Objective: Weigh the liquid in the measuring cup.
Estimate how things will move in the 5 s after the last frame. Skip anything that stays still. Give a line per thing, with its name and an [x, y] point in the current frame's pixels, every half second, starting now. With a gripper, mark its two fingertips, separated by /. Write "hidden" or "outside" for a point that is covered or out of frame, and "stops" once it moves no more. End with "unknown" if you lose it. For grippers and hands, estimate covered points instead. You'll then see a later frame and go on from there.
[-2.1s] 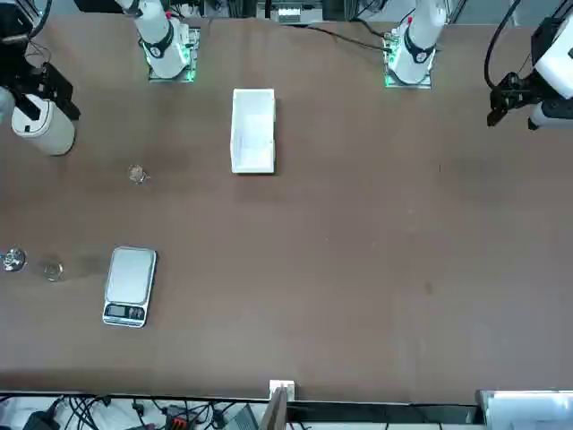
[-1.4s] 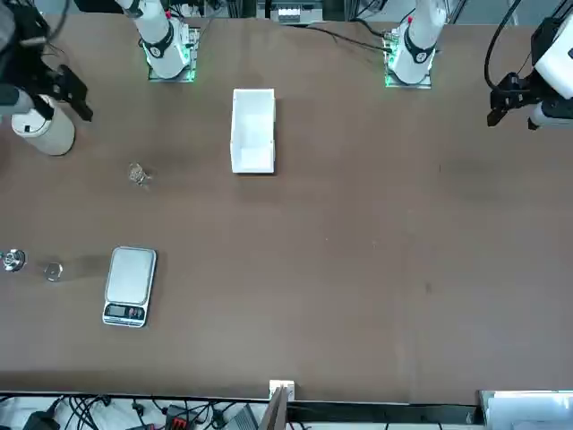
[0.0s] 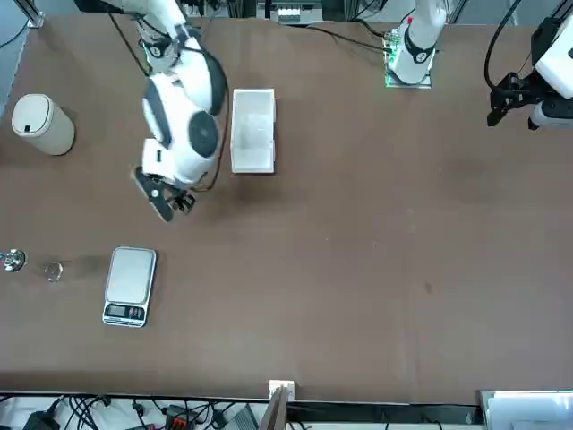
small clear glass measuring cup: [138, 175] [138, 175] [138, 175] [138, 175] [138, 175] [138, 175] [138, 175] [138, 175] [138, 174] [135, 178] [126, 195]
left gripper: [172, 202]/[150, 177] [170, 213]/[154, 185] [165, 211]/[156, 182] [157, 202]/[154, 173] [150, 196]/[152, 168] [142, 191]/[149, 164] [135, 187]/[145, 161] [131, 185]/[141, 159] [129, 182]/[139, 160] [127, 187]/[135, 168] [119, 209]/[125, 187]

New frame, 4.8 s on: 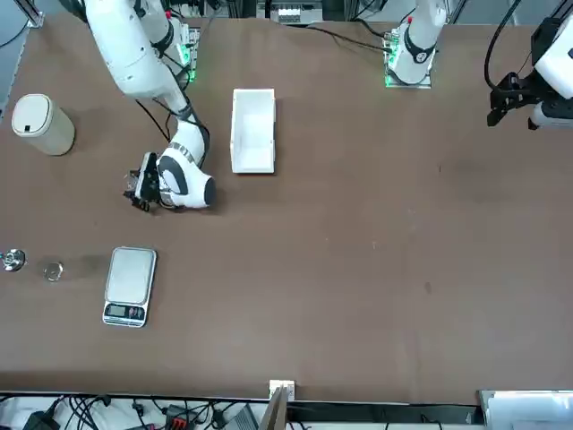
small clear glass measuring cup: [133, 183] [120, 208] [111, 238] [115, 260] [119, 271] [121, 273] stops
left gripper: [125, 193]/[133, 173] [113, 225]/[117, 202] [105, 255]/[107, 229] [113, 276]/[110, 252] [119, 286]/[112, 263] [119, 287]/[112, 263] [122, 290]/[114, 261] [136, 282]/[124, 251] [132, 249]/[110, 225] [122, 210]/[87, 193] [102, 180]/[63, 171]

